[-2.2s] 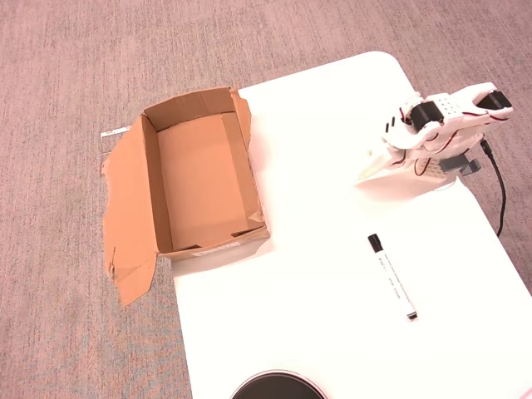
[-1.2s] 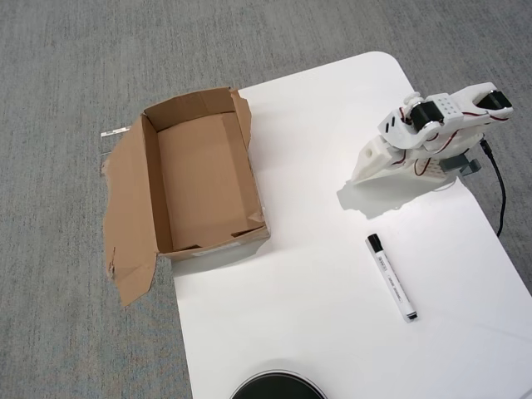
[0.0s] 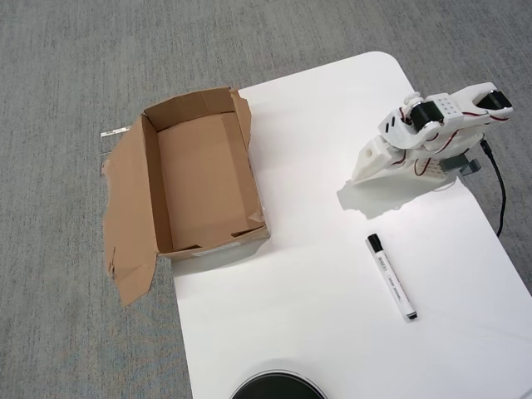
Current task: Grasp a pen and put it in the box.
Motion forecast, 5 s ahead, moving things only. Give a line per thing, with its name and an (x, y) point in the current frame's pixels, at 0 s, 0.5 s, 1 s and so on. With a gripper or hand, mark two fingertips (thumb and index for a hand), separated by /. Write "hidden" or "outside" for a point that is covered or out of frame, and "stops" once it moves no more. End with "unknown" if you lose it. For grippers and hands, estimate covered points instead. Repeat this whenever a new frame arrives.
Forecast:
gripper: (353, 179)/(353, 179) (353, 179)/(353, 179) (353, 179)/(353, 179) (354, 182)/(354, 182) (357, 188)/(357, 188) (370, 194)/(370, 194) (399, 198)/(399, 198) (416, 209)/(416, 209) (417, 230)/(417, 230) (410, 244)/(410, 244) (400, 246)/(400, 246)

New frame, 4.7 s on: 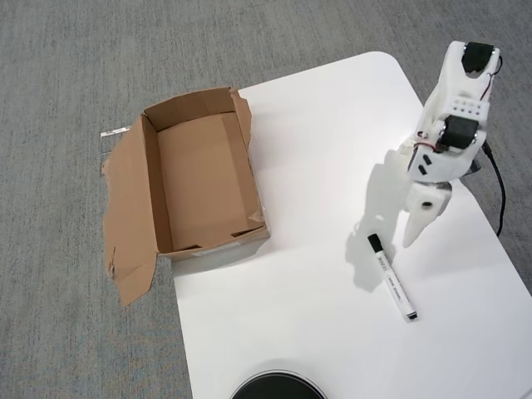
white marker pen with black cap: (392, 277) (392, 277) (392, 277) (392, 277) (392, 277) (392, 277) (388, 280) (367, 294) (344, 311) (324, 325) (310, 335)
gripper: (404, 247)/(404, 247) (399, 246)/(399, 246) (390, 250)/(393, 244) (388, 250)/(393, 240) (388, 253)/(396, 236) (389, 253)/(396, 237) (383, 264)/(391, 246) (375, 283)/(384, 264) (373, 290)/(382, 270) (368, 320)/(375, 301) (362, 331)/(370, 313)

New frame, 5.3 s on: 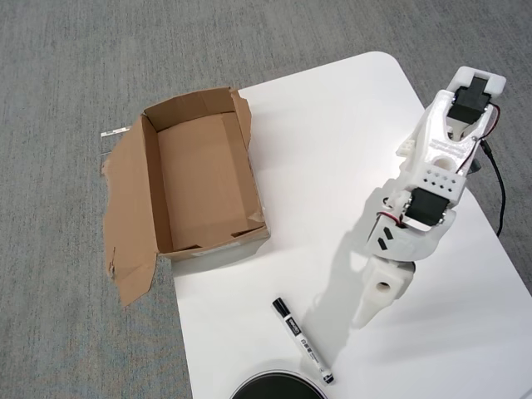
white marker pen with black cap: (303, 341) (306, 339) (309, 336) (316, 327) (332, 308) (340, 302) (336, 308) (340, 303) (339, 303) (339, 299) (336, 297)
human hand: outside outside outside (404, 383)/(399, 368) (353, 345)/(341, 332) (364, 352)/(350, 326) outside (411, 397)/(385, 375) (394, 383)/(373, 362) (380, 368)/(369, 343) (382, 379)/(374, 349)
gripper: (360, 330)/(368, 312) (360, 330)/(368, 312) (344, 315)/(355, 298) (321, 299)/(335, 285) (319, 297)/(333, 283) (321, 296)/(336, 281) (323, 294)/(337, 279) (323, 299)/(338, 284) stops

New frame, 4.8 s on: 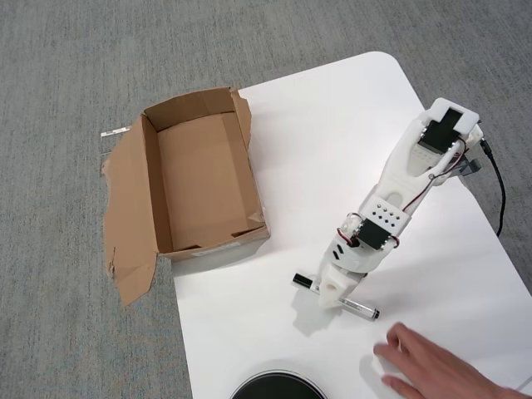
white marker pen with black cap: (336, 297) (336, 297) (335, 298) (333, 304) (325, 295) (300, 277) (261, 234) (238, 188) (232, 166) (235, 170) (242, 181)
gripper: (325, 302)/(339, 286) (328, 304)/(341, 287) (342, 313)/(353, 295) (348, 312)/(350, 309) (326, 309)/(329, 306) (318, 305)/(321, 303) (269, 250)/(272, 250) (234, 191)/(238, 192) (232, 178)/(236, 179) (232, 177)/(238, 177) (232, 179)/(242, 178)

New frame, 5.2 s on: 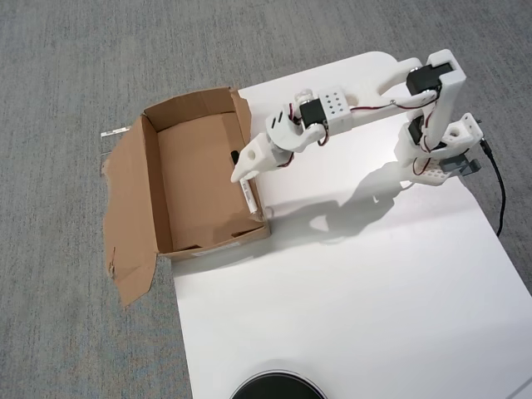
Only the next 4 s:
gripper: (231, 180)/(241, 179) (228, 168)/(232, 159) (230, 151)/(228, 137) (254, 143)/(250, 128) (286, 144)/(280, 129) (314, 162)/(309, 150) (319, 173)/(321, 172) (324, 175)/(329, 175) (349, 179)/(356, 176)

